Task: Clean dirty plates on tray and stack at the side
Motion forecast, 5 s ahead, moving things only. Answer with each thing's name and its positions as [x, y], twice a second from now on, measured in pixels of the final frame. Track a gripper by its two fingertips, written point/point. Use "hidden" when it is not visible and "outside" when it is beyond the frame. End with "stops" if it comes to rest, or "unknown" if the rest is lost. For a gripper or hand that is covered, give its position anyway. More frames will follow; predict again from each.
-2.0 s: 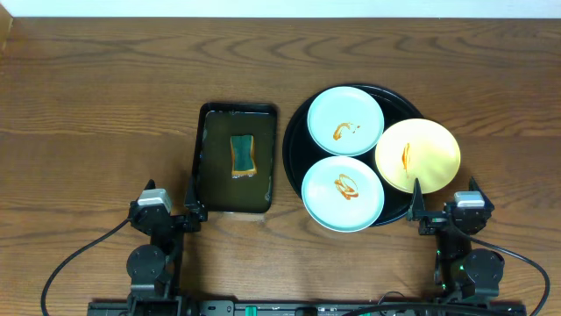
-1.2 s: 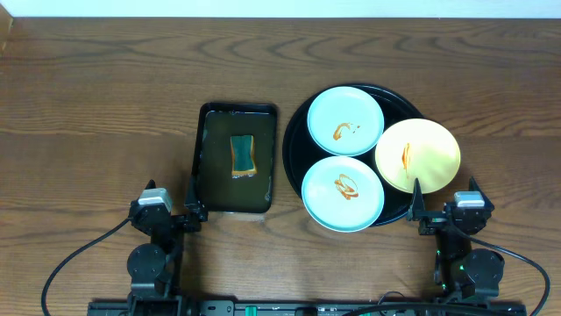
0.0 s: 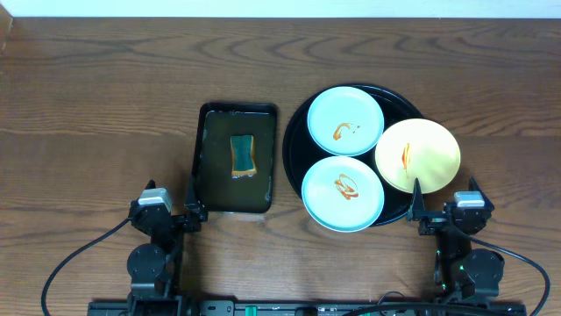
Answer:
green and yellow sponge: [243, 155] [243, 155] [243, 155] [243, 155] [243, 155] [243, 155] [243, 155] [243, 155] [243, 155] hidden [240, 116]
robot's left gripper: [154, 183]/[191, 178] [155, 185]/[190, 178] [155, 182]/[190, 172] [167, 177]/[203, 166] [167, 160]/[209, 146] [212, 144]/[248, 140] [231, 151]/[265, 151] [234, 157]/[253, 157] [239, 155]/[240, 155] [239, 134]/[241, 134] [237, 119]/[239, 119]
robot's right gripper: [417, 179]/[468, 179] [416, 181]/[464, 183] [412, 179]/[457, 185] [384, 181]/[421, 185] [380, 192]/[406, 196] [372, 194]/[389, 196] [377, 200]/[387, 202] [379, 199]/[385, 201] stops

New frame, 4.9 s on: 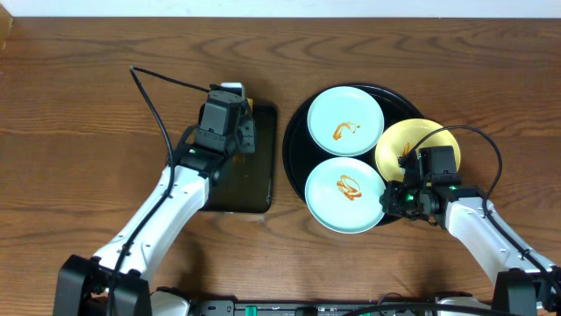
green and yellow sponge: [240, 118] [239, 109] [238, 106] [238, 106] [241, 122] [259, 124] [276, 126] [320, 156] [356, 180] [360, 184] [360, 187]
robot's left gripper: [237, 121]/[239, 121] [235, 112]/[237, 112] [234, 109]/[236, 109] [234, 109]/[236, 109] [230, 135]/[232, 135] [242, 158]/[244, 158] [274, 129]/[275, 128] [315, 138]/[317, 138] [356, 182]/[358, 183] [361, 184]/[363, 184] [366, 190]/[367, 190]

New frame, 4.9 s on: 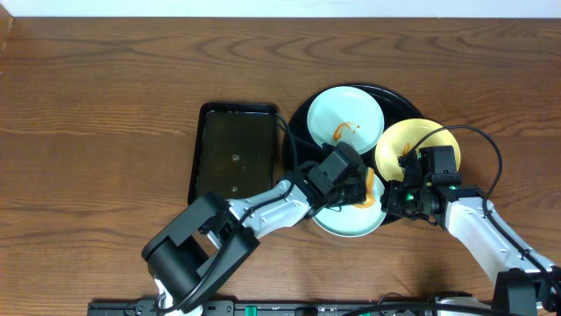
green and yellow sponge: [363, 188] [349, 181] [336, 172] [320, 147] [251, 141] [246, 154] [260, 155] [271, 153] [260, 158] [253, 164] [252, 166]
light blue plate: [345, 198] [345, 198] [345, 199] [345, 199] [345, 199] [345, 199] [345, 199] [345, 199] [345, 199] [342, 196] [354, 177]
robot's left gripper: [364, 189]/[366, 189] [347, 187]/[349, 187] [327, 179]/[328, 179] [309, 160]/[311, 160] [241, 137]/[243, 137] [242, 155]/[244, 155] [262, 156]/[264, 156] [275, 153]/[276, 153] [257, 159]/[260, 159] [243, 166]/[260, 165] [240, 168]/[261, 167]
robot's right gripper: [382, 199]/[382, 199] [381, 200]/[381, 200] [381, 200]/[381, 200] [378, 198]/[383, 199] [379, 198]/[381, 198] [378, 198]/[381, 198] [378, 198]/[381, 198] [378, 198]/[381, 199] [376, 200]/[382, 202] [379, 196]/[379, 196] [386, 179]/[386, 179]

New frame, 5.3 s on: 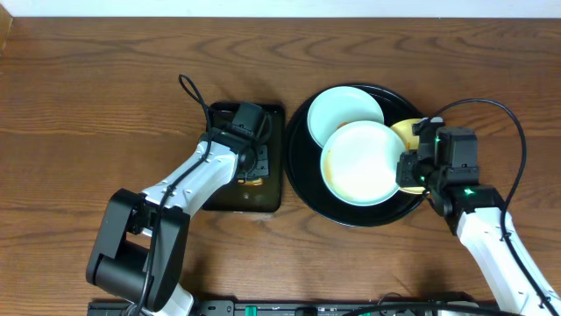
light blue plate: [363, 163] [362, 160] [353, 153] [352, 143] [371, 132] [428, 116] [515, 127] [527, 150] [514, 149] [509, 149] [509, 149]
robot's right gripper: [403, 155]/[403, 155] [399, 143]/[399, 143] [381, 133]/[381, 133] [380, 125]/[380, 125] [386, 123]/[386, 123] [468, 117]/[468, 117] outside [559, 173]/[559, 173] [494, 157]/[504, 169] [446, 167]/[457, 178] [447, 179]/[456, 186]

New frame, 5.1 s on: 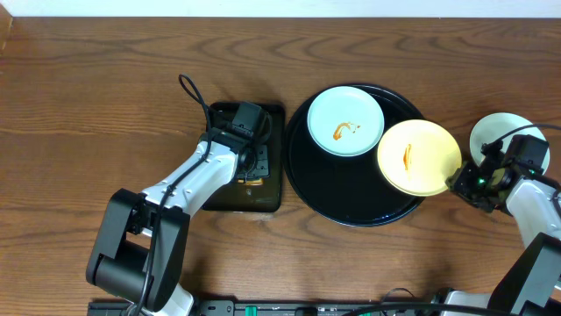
green and yellow sponge: [252, 166] [252, 166] [252, 166] [252, 166] [252, 166] [253, 166] [254, 166] [255, 163] [256, 161] hidden [250, 106]
yellow plate: [419, 158] [416, 163] [389, 170] [365, 176] [361, 180] stops
robot's left gripper: [240, 168]/[262, 167] [240, 168]/[262, 167] [240, 168]/[262, 167] [240, 168]/[262, 167] [240, 165]/[264, 163] [251, 162]/[254, 162] [243, 163]/[262, 162] [252, 163]/[254, 163] [252, 157]/[254, 157] [245, 129]/[247, 129] [244, 109]/[246, 109]
robot's right gripper: [448, 182]/[455, 187] [450, 179]/[450, 179] [424, 172]/[424, 172] [404, 178]/[404, 178] [398, 185]/[398, 185] [398, 185]/[398, 185] [399, 192]/[399, 192] stops

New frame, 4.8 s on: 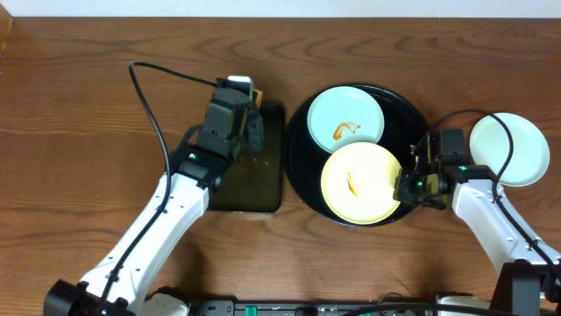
green and yellow sponge: [250, 109] [251, 101] [251, 101] [250, 107] [257, 130] [258, 130] [272, 126] [308, 150] [345, 174] [370, 189] [347, 169]
robot's left gripper: [244, 113]/[246, 114] [245, 105]/[247, 105] [245, 104]/[247, 105] [244, 106]/[246, 106] [253, 135]/[255, 135] [257, 137]/[259, 136] [266, 130]/[268, 129] [325, 152]/[327, 152] [364, 186]/[366, 187] [366, 196]/[368, 197] [338, 168]/[339, 169]

